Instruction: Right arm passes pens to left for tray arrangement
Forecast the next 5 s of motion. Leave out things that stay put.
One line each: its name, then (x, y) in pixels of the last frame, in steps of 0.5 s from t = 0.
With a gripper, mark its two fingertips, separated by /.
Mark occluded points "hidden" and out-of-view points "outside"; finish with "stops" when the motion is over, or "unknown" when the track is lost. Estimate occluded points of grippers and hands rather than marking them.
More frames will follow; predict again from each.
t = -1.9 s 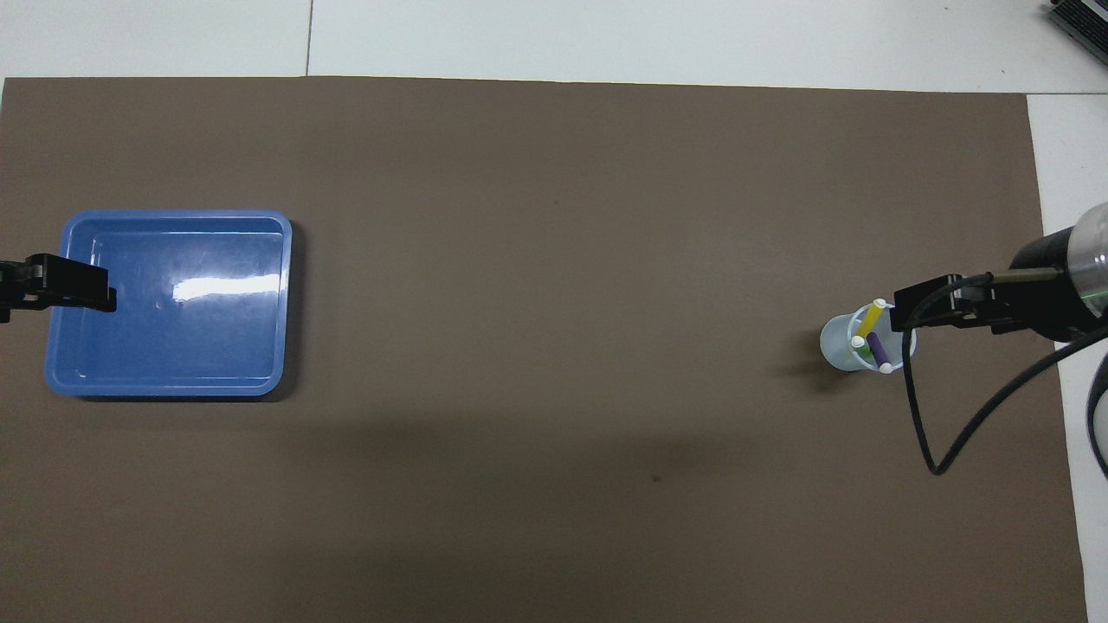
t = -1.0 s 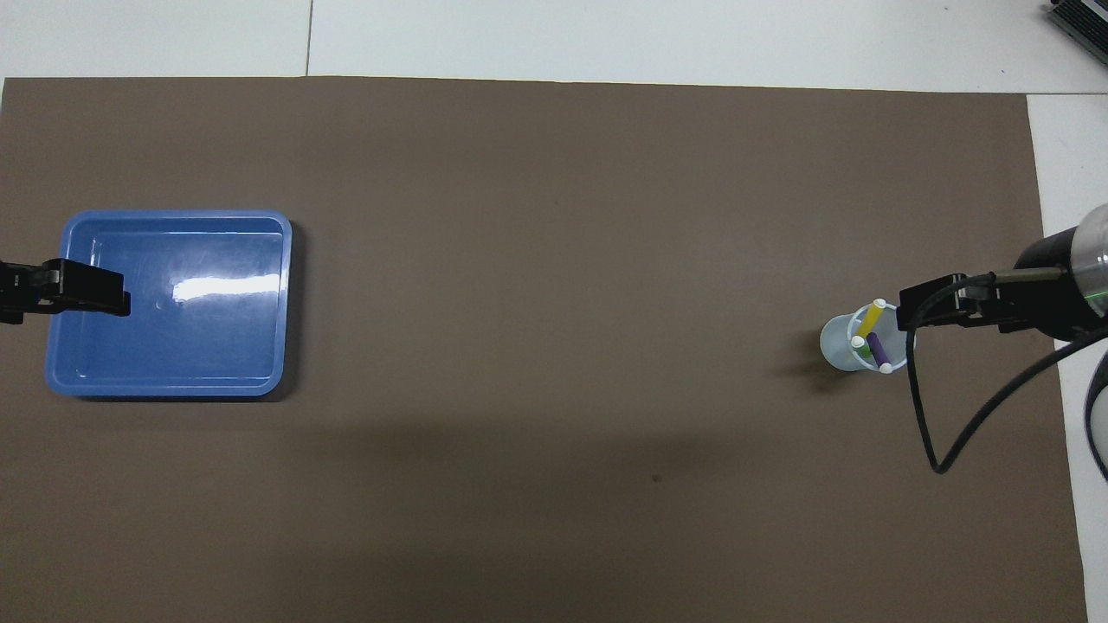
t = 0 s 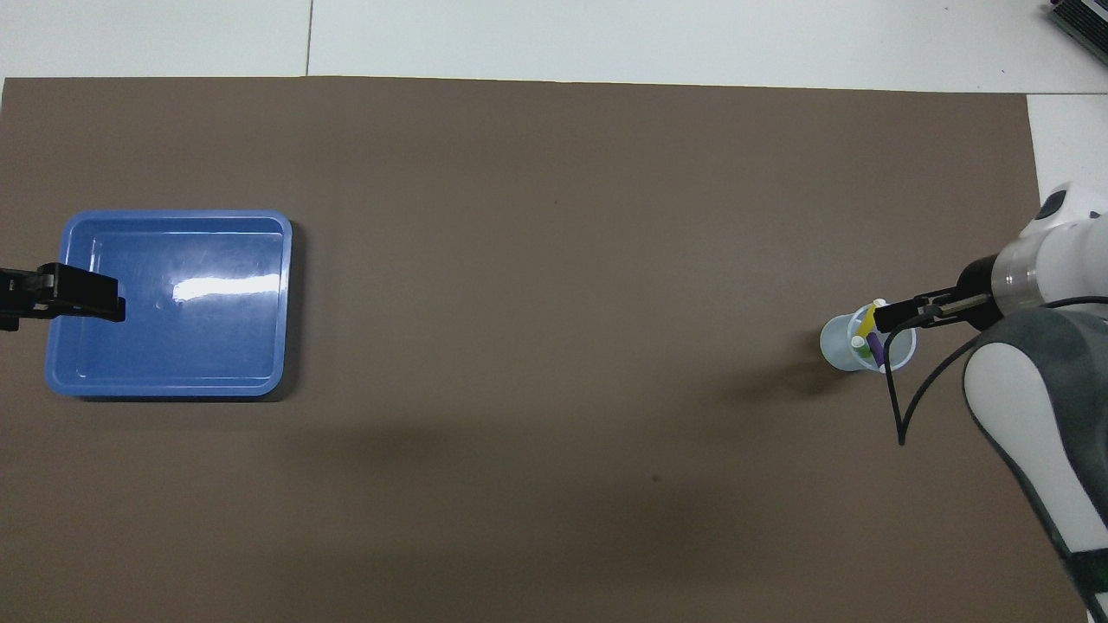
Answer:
yellow pen: (864, 327) (864, 327) (864, 327) (864, 327) (867, 324) (876, 305) (800, 286) (691, 268) (580, 260) (453, 272) (407, 305)
robot's left gripper: (113, 309)/(13, 318) (106, 309)/(5, 319) (102, 309)/(1, 320) (102, 309)/(1, 320) (103, 309)/(2, 320) (103, 308)/(2, 319) (103, 307)/(4, 318) (111, 285)/(15, 317) (153, 315)/(70, 352) (246, 355)/(175, 391) (307, 327)/(274, 386)
robot's right gripper: (954, 306)/(882, 321) (916, 296)/(863, 306) (899, 301)/(864, 306) (887, 306)/(869, 308) (888, 308)/(876, 309) (923, 276)/(910, 280) (838, 254)/(824, 259) (698, 237)/(685, 233) (563, 254)/(552, 245) (494, 268)/(483, 257) (449, 305)/(438, 296)

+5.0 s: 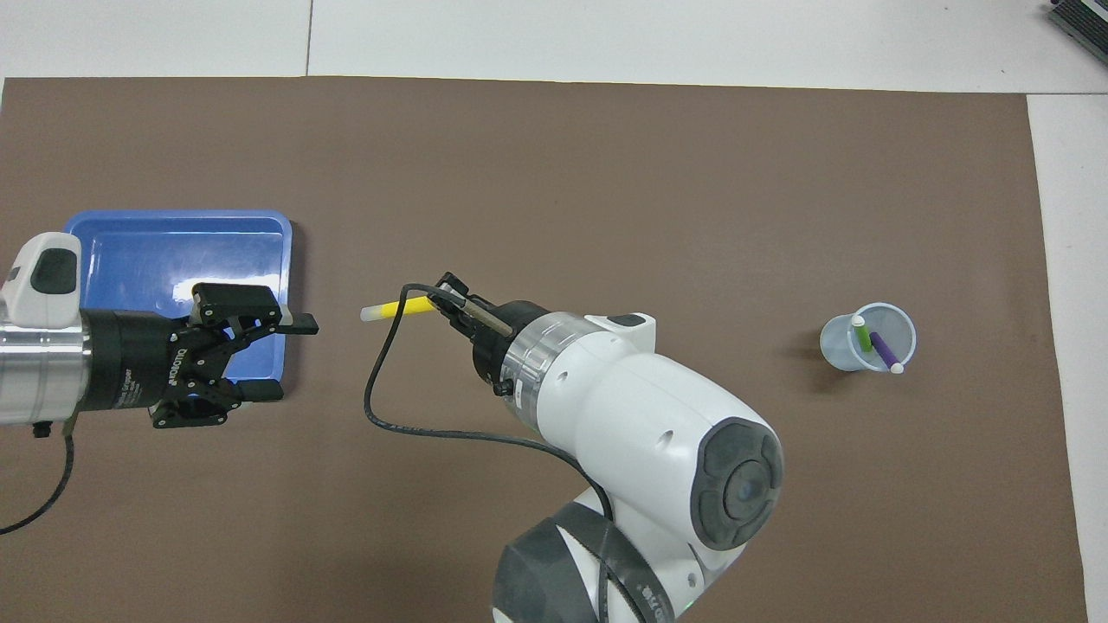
yellow pen: (405, 306) (408, 305) (411, 304) (414, 302) (417, 300) (419, 299) (421, 299) (421, 301) (417, 306) (425, 311) (398, 334)
robot's left gripper: (309, 325)/(277, 384) (313, 259)/(314, 334) (349, 261)/(360, 336) (395, 280)/(407, 352) (410, 278)/(425, 348) (437, 282)/(449, 345) (430, 280)/(441, 337) (430, 286)/(436, 316) (429, 289)/(433, 306) (440, 300)/(443, 315) (445, 310)/(446, 326)
robot's right gripper: (449, 305)/(438, 295) (453, 304)/(442, 294) (456, 301)/(445, 291) (459, 299)/(448, 290) (460, 298)/(449, 289) (463, 299)/(452, 290) (464, 297)/(453, 288) (463, 302)/(453, 292) (461, 304)/(451, 294) (489, 304)/(456, 270) (621, 299)/(555, 265)

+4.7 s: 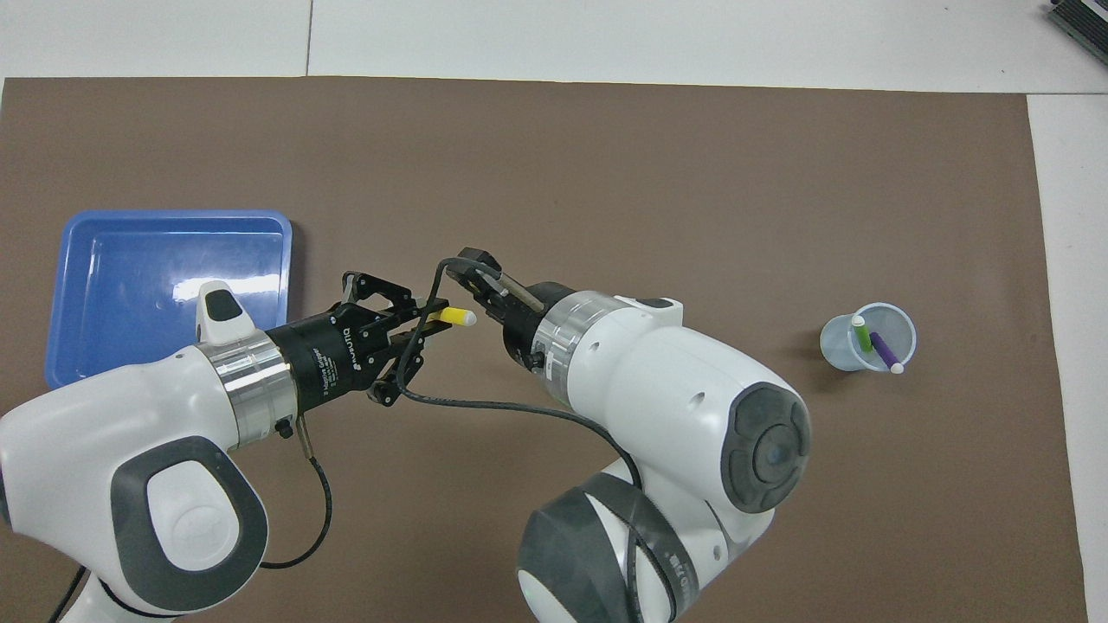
yellow pen: (431, 313) (380, 345) (327, 375) (249, 368) (212, 350) (214, 326) (228, 319) (239, 317) stops
robot's left gripper: (443, 303)/(445, 319) (434, 326)/(432, 341) (342, 381)/(331, 389) (242, 383)/(228, 384) (211, 356)/(197, 355) (218, 332)/(205, 332) (239, 326)/(227, 326) (246, 326)/(229, 326) (261, 325)/(227, 327) (244, 306)/(195, 311) (229, 287)/(179, 305)
robot's right gripper: (523, 304)/(475, 255) (694, 296)/(626, 275) (842, 306)/(766, 316) (890, 297)/(824, 322) (883, 300)/(831, 321) (876, 309)/(843, 322) (878, 316)/(844, 329) (875, 319)/(849, 328) (872, 321)/(853, 328) (871, 320)/(860, 325) (878, 315)/(852, 324)

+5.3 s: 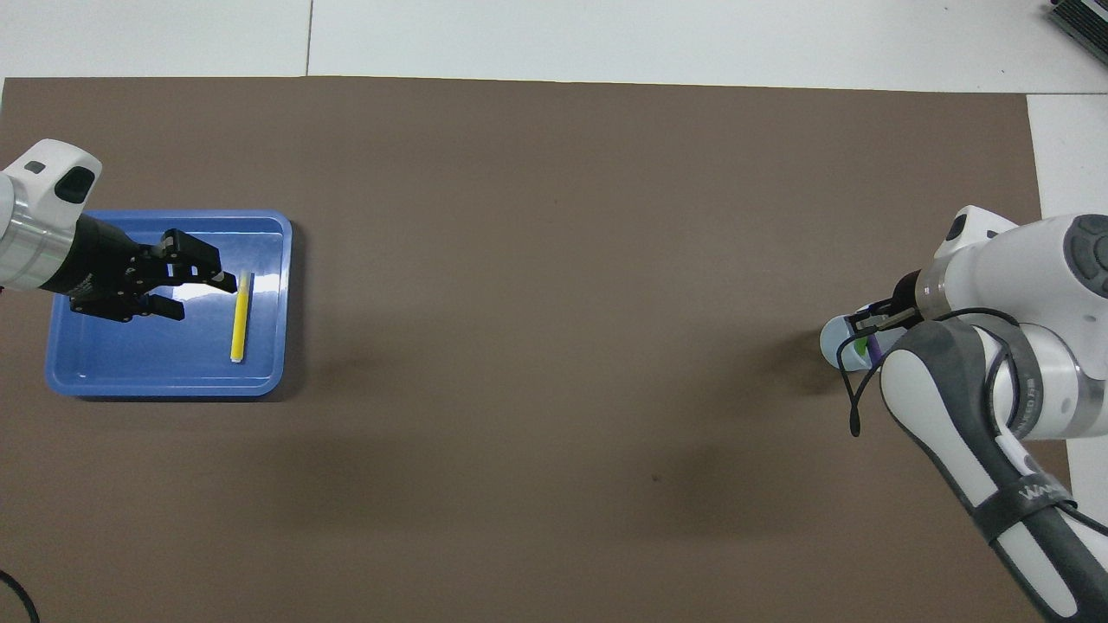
green pen: (862, 339) (863, 339) (868, 338) (893, 324) (876, 305) (761, 292) (630, 283) (575, 282) (483, 271) (440, 285) (444, 283)
robot's left gripper: (230, 282)/(182, 309) (230, 246)/(197, 298) (228, 204)/(216, 274) (230, 202)/(226, 276) (232, 202)/(228, 280) (232, 201)/(230, 277) (259, 198)/(263, 275) (295, 214)/(303, 289) (350, 213)/(364, 287) (414, 225)/(432, 296) (428, 234)/(442, 305)
robot's right gripper: (881, 313)/(853, 323) (875, 314)/(862, 318) (875, 315)/(864, 319) (902, 305)/(890, 310) (902, 265)/(889, 274) (795, 263)/(781, 267) (667, 261)/(653, 256) (589, 260)/(577, 251) (510, 269)/(499, 259) (481, 283)/(470, 274) (487, 279)/(476, 269)

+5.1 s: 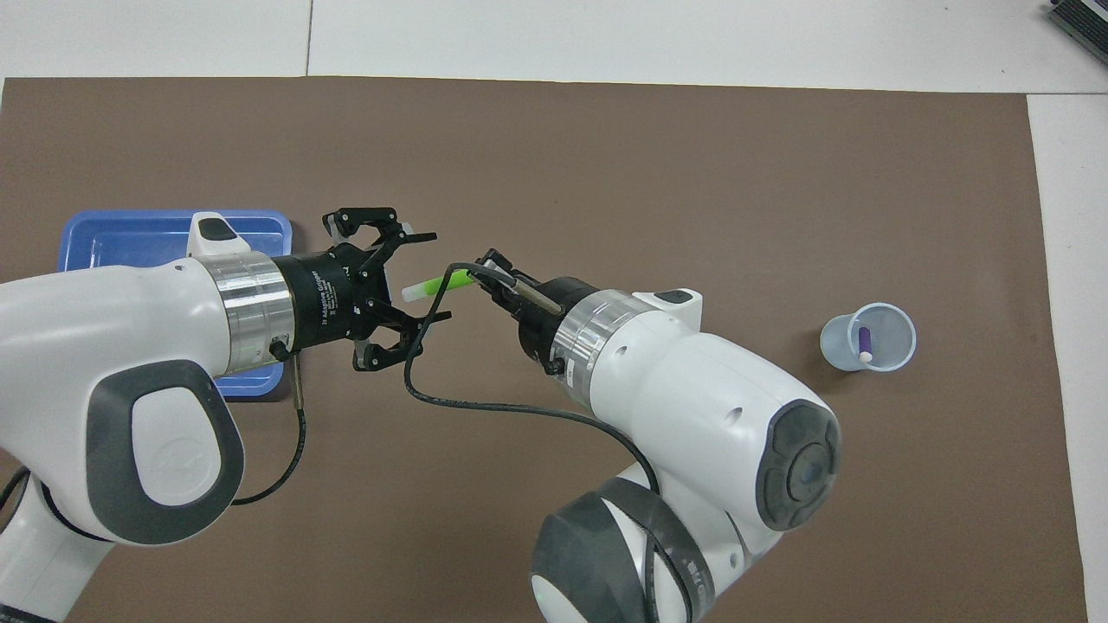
green pen: (445, 282) (449, 280) (452, 277) (456, 276) (457, 275) (457, 275) (457, 278) (453, 284) (452, 286) (460, 297) (459, 308)
robot's left gripper: (429, 240)/(443, 310) (438, 247)/(452, 315) (444, 245)/(460, 312) (451, 242)/(468, 308) (462, 247)/(476, 303) (464, 248)/(477, 305) (468, 262)/(475, 295) (459, 268)/(463, 287) (459, 269)/(463, 288) (469, 284)/(471, 300) (462, 294)/(463, 310)
robot's right gripper: (487, 279)/(476, 269) (489, 277)/(478, 268) (496, 272)/(485, 262) (496, 272)/(485, 262) (496, 272)/(486, 262) (496, 272)/(486, 263) (496, 273)/(486, 263) (492, 277)/(481, 267) (492, 277)/(481, 267) (537, 296)/(488, 251) (691, 316)/(622, 305)

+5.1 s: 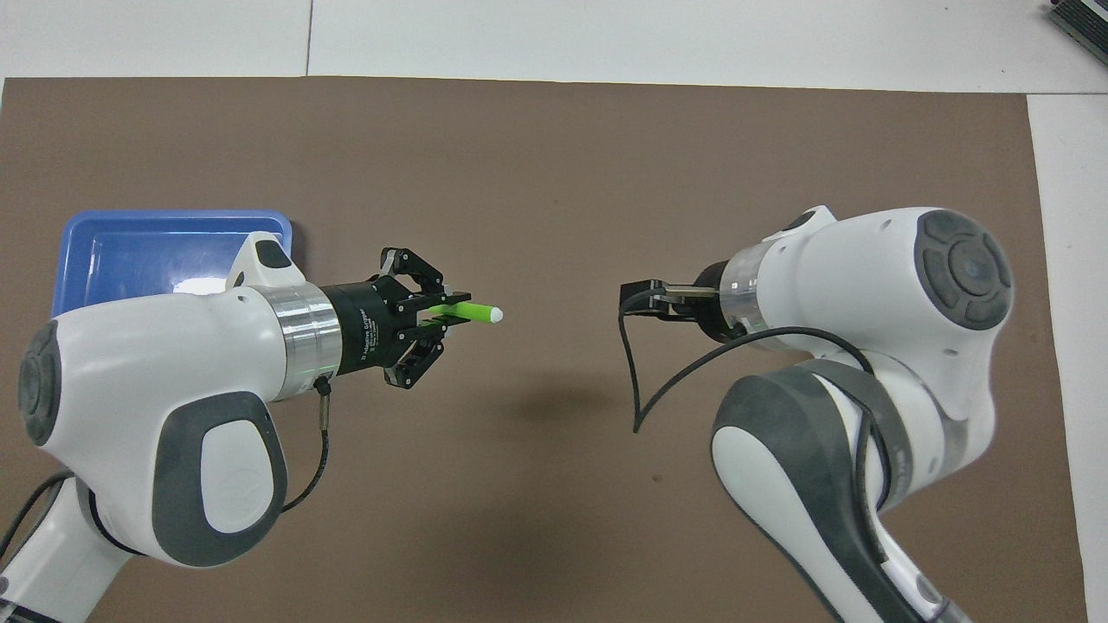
green pen: (459, 310) (339, 367) (205, 362) (146, 354) (144, 339) (163, 334) (179, 329) stops
purple pen: hidden hidden (864, 341) (864, 341) (864, 341) (863, 340) (862, 339) (867, 335) (888, 321) (887, 319) (883, 328)
robot's left gripper: (454, 302)/(453, 318) (357, 350)/(346, 359) (202, 358)/(187, 361) (148, 349)/(133, 349) (157, 339)/(143, 339) (179, 335)/(166, 336) (192, 329)/(180, 330) (193, 325)/(180, 326) (205, 323)/(167, 325) (195, 306)/(147, 310) (182, 286)/(123, 301)
robot's right gripper: (730, 320)/(659, 317) (866, 322)/(789, 338) (931, 323)/(862, 345) (892, 341)/(844, 352) (883, 347)/(845, 353) (886, 356)/(852, 360) (878, 358)/(863, 360) (888, 350)/(874, 354) (923, 314)/(911, 322) (924, 301)/(912, 308) (917, 314)/(904, 320)

